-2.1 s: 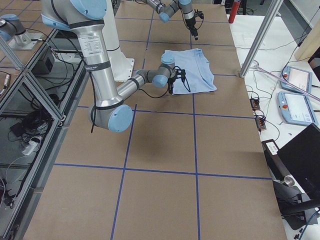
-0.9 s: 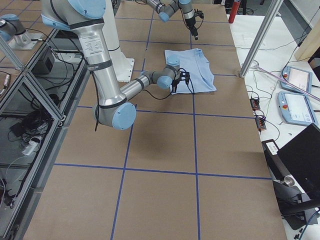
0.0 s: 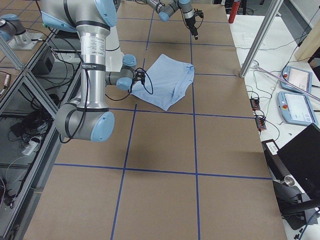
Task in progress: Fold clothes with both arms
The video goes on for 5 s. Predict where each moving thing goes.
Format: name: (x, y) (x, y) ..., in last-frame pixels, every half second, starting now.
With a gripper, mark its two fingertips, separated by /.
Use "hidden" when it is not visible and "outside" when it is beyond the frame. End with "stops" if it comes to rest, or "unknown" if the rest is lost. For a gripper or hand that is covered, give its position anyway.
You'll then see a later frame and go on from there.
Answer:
light blue shirt: (165, 82) (163, 83) (162, 83) (161, 84) (161, 84) (161, 84) (162, 82) (166, 80) (182, 74) stops
robot's left gripper: (193, 36)/(196, 40) (191, 35)/(194, 39) (172, 45)/(177, 48) (158, 54)/(163, 57) (158, 55)/(162, 58) (160, 57)/(160, 57) (165, 56)/(165, 56) (184, 52)/(184, 52) (203, 55)/(203, 55) (211, 56)/(212, 57) (213, 50)/(215, 53)
robot's right gripper: (134, 92)/(134, 92) (125, 85)/(125, 90) (146, 73)/(146, 84) (157, 71)/(156, 82) (158, 71)/(157, 82) (158, 71)/(157, 82) (158, 72)/(157, 83) (159, 72)/(158, 83) (162, 73)/(161, 84) (164, 75)/(163, 86) (174, 75)/(173, 85)

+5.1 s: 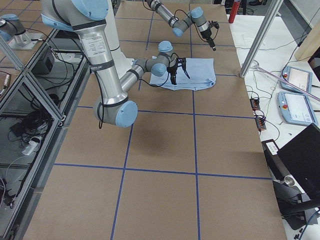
robot's left gripper: (212, 48)/(215, 51) (206, 38)/(208, 41) (203, 36)/(206, 39) (201, 37)/(204, 40) (201, 37)/(203, 40) (201, 38)/(203, 41) (201, 38)/(203, 41) (201, 38)/(203, 41) (200, 36)/(203, 39) stops
robot's right gripper: (175, 75)/(175, 85) (177, 76)/(179, 84) (178, 79)/(182, 87) (178, 81)/(182, 88) (178, 83)/(182, 90) (181, 85)/(186, 92) (184, 88)/(188, 94) (190, 90)/(194, 97) (196, 82)/(201, 89) (198, 80)/(203, 86) (199, 82)/(204, 88)

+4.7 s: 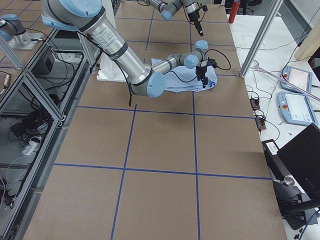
robot's left gripper: (200, 34)/(202, 36) (200, 34)/(202, 37) (200, 34)/(202, 37) (200, 34)/(202, 37) (200, 34)/(202, 36) (185, 39)/(187, 41) (160, 50)/(165, 53) (149, 56)/(154, 60) (150, 58)/(155, 61) (150, 59)/(155, 62) (151, 60)/(154, 62)
robot's right gripper: (199, 81)/(204, 87) (198, 82)/(203, 88) (198, 84)/(203, 90) (204, 89)/(209, 96) (210, 87)/(215, 94) (203, 79)/(208, 87) (185, 78)/(188, 88) (180, 77)/(181, 87) stops

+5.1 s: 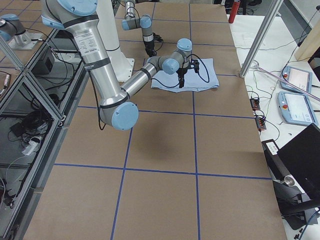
robot's right gripper: (179, 77)/(180, 88) (178, 77)/(179, 87) (167, 72)/(165, 82) (156, 76)/(152, 85) (155, 81)/(151, 89) (156, 81)/(152, 89) (157, 82)/(153, 89) (158, 81)/(153, 88) (158, 80)/(154, 88) stops

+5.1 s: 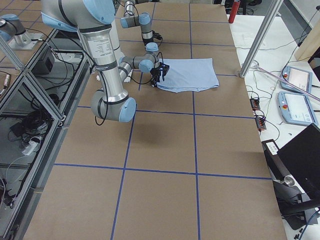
light blue shirt: (185, 75) (184, 75) (182, 74) (181, 74) (179, 73) (177, 72) (178, 72) (181, 73) (183, 73) stops
robot's left gripper: (152, 60)/(152, 60) (152, 60)/(152, 61) (152, 60)/(152, 60) (146, 55)/(146, 55) (137, 49)/(138, 50) (148, 47)/(148, 47) (164, 47)/(164, 47) (175, 49)/(175, 49) (189, 51)/(190, 52) (194, 46)/(199, 49) (198, 32)/(201, 36)
robot's right gripper: (158, 83)/(156, 87) (158, 82)/(158, 83) (158, 81)/(158, 81) (152, 74)/(152, 75) (145, 70)/(145, 71) (158, 69)/(158, 70) (175, 70)/(174, 71) (185, 72)/(184, 73) (196, 72)/(195, 73) (207, 67)/(202, 75) (211, 70)/(208, 79)

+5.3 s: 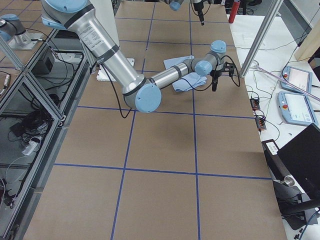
robot's left gripper: (202, 19)/(203, 24) outside/(202, 1) outside outside outside outside stops
robot's right gripper: (215, 83)/(214, 93) (215, 119)/(220, 133) (194, 144)/(199, 161) (171, 147)/(172, 166) (168, 154)/(167, 173) (170, 155)/(169, 173) (174, 156)/(174, 174) (178, 156)/(177, 174) stops

